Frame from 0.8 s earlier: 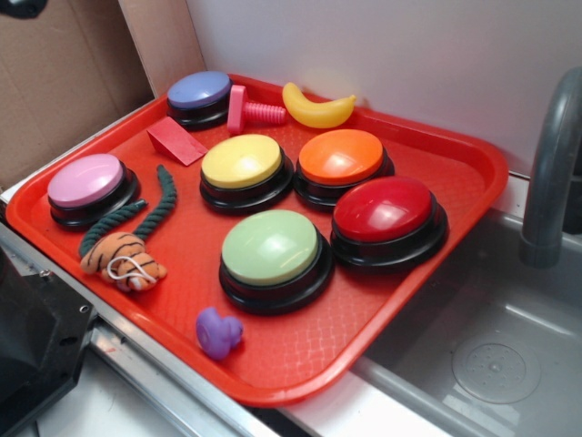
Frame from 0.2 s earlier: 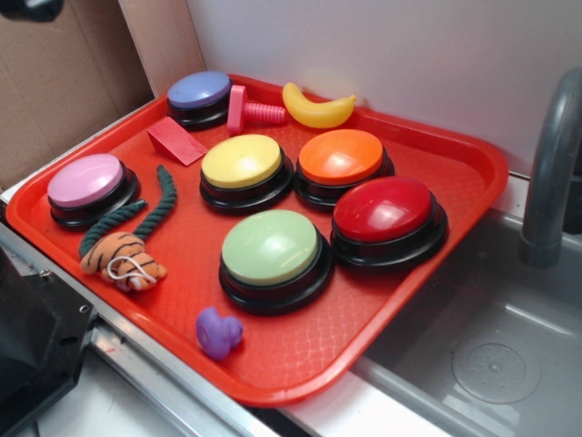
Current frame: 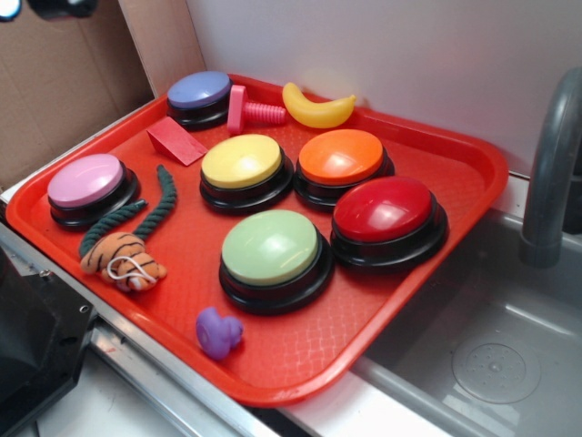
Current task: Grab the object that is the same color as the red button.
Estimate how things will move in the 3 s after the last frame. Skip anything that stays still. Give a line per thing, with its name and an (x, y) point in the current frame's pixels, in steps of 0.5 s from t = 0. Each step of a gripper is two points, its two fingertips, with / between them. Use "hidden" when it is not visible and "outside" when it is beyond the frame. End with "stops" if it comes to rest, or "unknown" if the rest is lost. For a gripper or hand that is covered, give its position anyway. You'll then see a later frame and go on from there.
robot's right gripper: (14, 20)/(74, 17) (64, 39)/(137, 22) (97, 76)/(162, 52) (122, 112)/(178, 87) (138, 138)/(191, 115) (146, 157)/(199, 136) (155, 149)/(197, 132)

